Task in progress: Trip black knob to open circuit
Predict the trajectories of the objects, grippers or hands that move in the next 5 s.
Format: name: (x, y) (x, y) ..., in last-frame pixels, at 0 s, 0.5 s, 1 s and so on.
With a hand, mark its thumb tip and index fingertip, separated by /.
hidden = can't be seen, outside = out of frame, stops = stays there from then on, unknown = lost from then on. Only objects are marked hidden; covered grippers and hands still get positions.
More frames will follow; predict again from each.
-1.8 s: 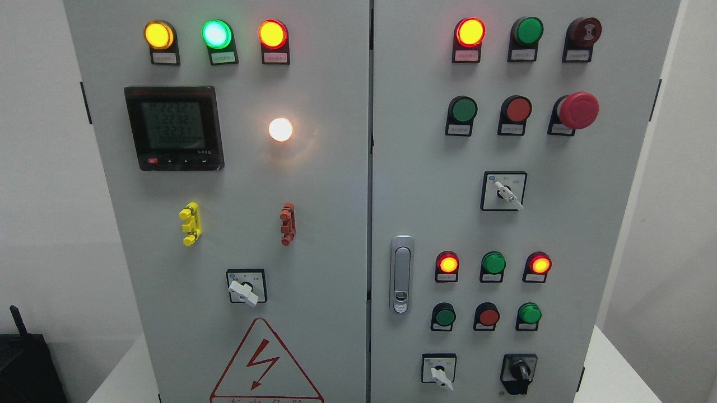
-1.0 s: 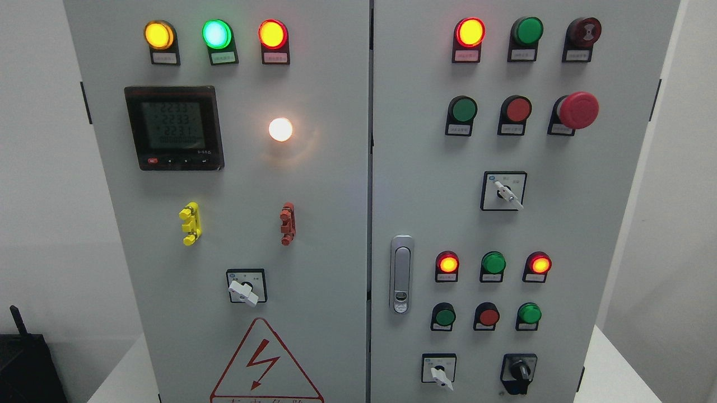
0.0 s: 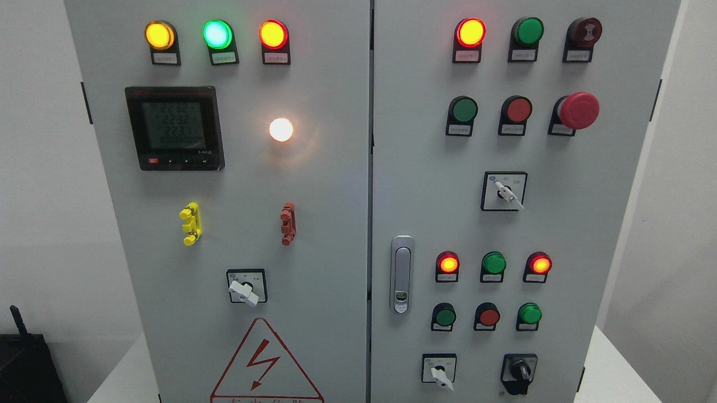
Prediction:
right hand: outside outside outside outside outside outside outside outside (549, 402)/(546, 399) (547, 402)/(543, 394) (540, 402)/(534, 387)

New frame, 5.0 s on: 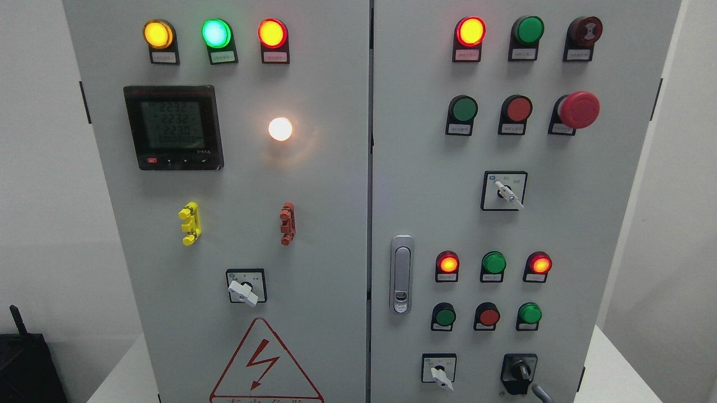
right hand: (540, 402)/(533, 387) (534, 402)/(528, 388) (529, 402)/(522, 388) (529, 402)/(524, 387) (529, 402)/(523, 386) (528, 402)/(522, 386) (527, 402)/(521, 386) (525, 402)/(520, 386) (523, 402)/(518, 387) stops

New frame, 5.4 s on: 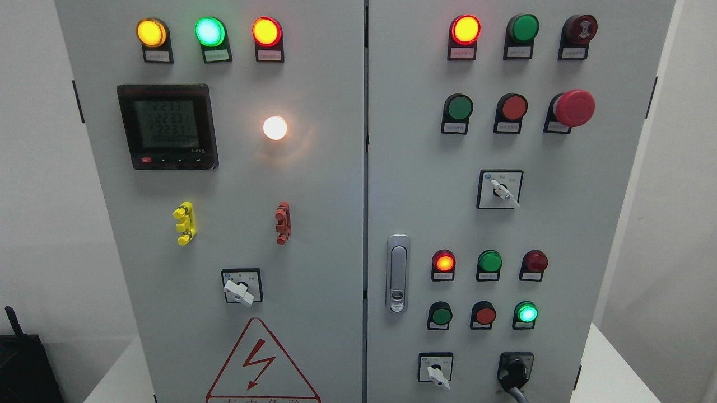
right hand: (516, 402)/(511, 388) (517, 402)/(512, 388) (518, 402)/(513, 387) (519, 402)/(513, 387) (519, 402)/(513, 387) (520, 402)/(514, 387) (522, 402)/(517, 386) (524, 402)/(518, 387) (526, 402)/(519, 388) (529, 402)/(522, 388) (534, 402)/(527, 386)

